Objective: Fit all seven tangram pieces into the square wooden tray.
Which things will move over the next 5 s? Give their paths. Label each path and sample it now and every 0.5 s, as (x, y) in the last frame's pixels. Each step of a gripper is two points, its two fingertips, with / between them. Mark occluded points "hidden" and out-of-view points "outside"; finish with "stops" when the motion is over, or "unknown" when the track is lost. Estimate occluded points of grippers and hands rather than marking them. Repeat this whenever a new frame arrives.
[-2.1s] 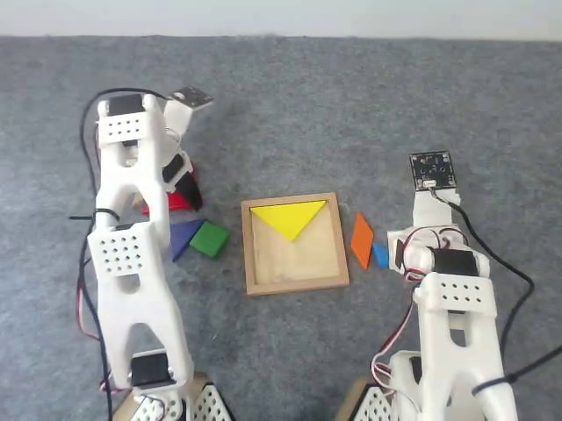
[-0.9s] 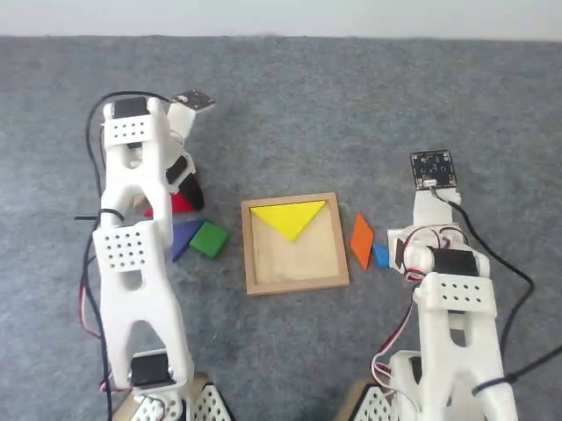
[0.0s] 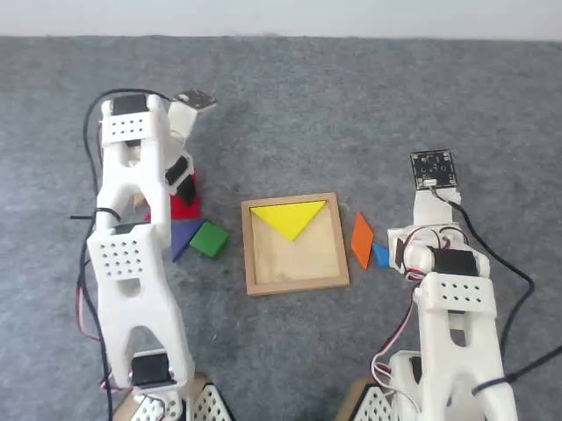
red triangle: (182, 203) (191, 218) (187, 216) (186, 217) (185, 216) stops
dark blue triangle: (183, 236) (184, 246) stops
green square: (210, 239) (217, 245) (217, 245) (220, 250) stops
left gripper: (190, 204)/(176, 191) (191, 218)/(183, 209) (213, 225)/(177, 202) (209, 228)/(175, 202) (202, 231)/(170, 203) (205, 228)/(169, 200) (202, 223)/(169, 198) (191, 210)/(158, 187) (185, 233)/(151, 212) (162, 250)/(142, 235) (160, 243)/(149, 232)

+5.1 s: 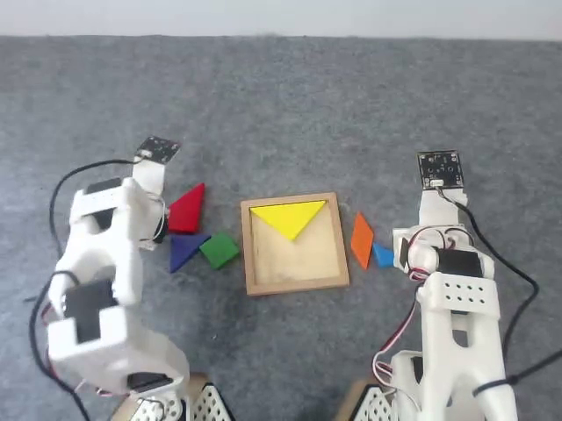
red triangle: (183, 213) (194, 206) (193, 194) (190, 192) stops
left gripper: (162, 241)/(152, 232) (192, 232)/(183, 224) (218, 208)/(202, 198) (223, 202)/(193, 185) (224, 200)/(178, 175) (226, 203)/(180, 178) (220, 206)/(178, 179) (219, 206)/(178, 179) (213, 203)/(177, 179) stops

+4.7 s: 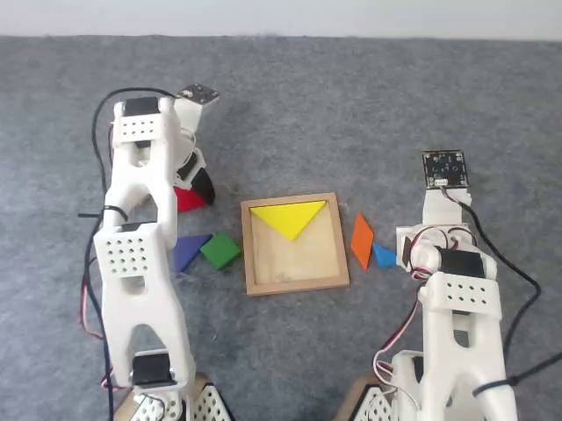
left gripper: (212, 203)/(177, 179) (210, 200)/(176, 178) (207, 197)/(177, 177) (200, 189)/(179, 174) (161, 176)/(149, 164) (122, 183)/(110, 175) (121, 202)/(106, 196) (192, 202)/(169, 190) (217, 210)/(176, 185) (215, 207)/(176, 182) (213, 204)/(176, 180)
right gripper: (421, 242)/(436, 242) (421, 242)/(436, 242) (421, 242)/(436, 242) (421, 242)/(436, 242) (418, 240)/(432, 240) (356, 228)/(369, 224) (289, 214)/(301, 206) (353, 219)/(366, 214) (395, 230)/(409, 227) stops

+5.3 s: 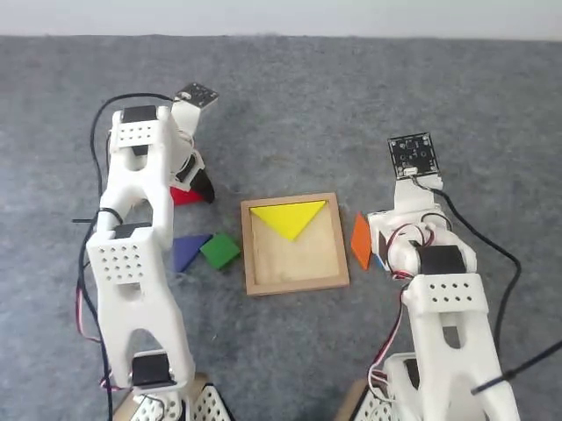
red triangle: (184, 187) (184, 183) (184, 180) (181, 181) (184, 180) (190, 174) (198, 160) (207, 146) stops
left gripper: (212, 202)/(176, 178) (205, 193)/(178, 175) (198, 185)/(181, 172) (207, 199)/(172, 174) (205, 203)/(173, 176) (199, 198)/(172, 173) (190, 183)/(164, 162) (181, 169)/(156, 151) (174, 205)/(147, 190) (190, 243)/(158, 231) (190, 243)/(158, 231)
right gripper: (397, 230)/(411, 227) (397, 230)/(411, 227) (397, 230)/(411, 227) (397, 230)/(411, 227) (397, 230)/(411, 227) (397, 230)/(411, 227) (398, 230)/(412, 228) (399, 231)/(413, 229) (382, 236)/(397, 232) (364, 241)/(386, 244) (346, 238)/(373, 245)

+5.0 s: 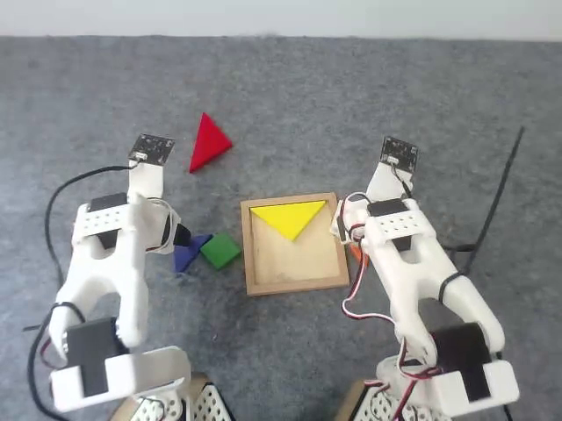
orange parallelogram: (360, 240) (357, 241) (352, 240) (348, 239) (350, 243) (354, 248) (334, 241) (325, 242) (320, 244) (312, 244) (305, 245)
right gripper: (346, 238)/(373, 245) (348, 239)/(375, 246) (342, 239)/(369, 243) (338, 239)/(365, 242) (341, 241)/(361, 244) (345, 246)/(363, 247) (324, 240)/(343, 239) (316, 240)/(334, 238) (311, 243)/(329, 240) (303, 244)/(321, 240) (295, 246)/(313, 240)

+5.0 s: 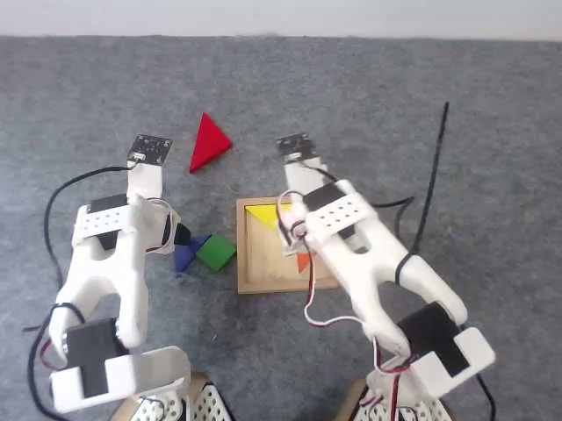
orange parallelogram: (305, 245) (309, 240) (314, 235) (317, 231) stops
left gripper: (190, 243)/(158, 231) (190, 243)/(158, 231) (190, 243)/(158, 231) (190, 243)/(158, 231) (190, 243)/(158, 231) (190, 243)/(158, 231) (190, 243)/(158, 231) (194, 245)/(161, 232) (187, 261)/(158, 239) (200, 261)/(169, 238) (197, 258)/(170, 235)
right gripper: (295, 246)/(313, 240) (299, 241)/(319, 236) (303, 236)/(324, 231) (308, 231)/(329, 226) (328, 229)/(349, 226) (380, 256)/(401, 255) (384, 263)/(405, 258) (396, 265)/(416, 261) (396, 269)/(416, 266) stops

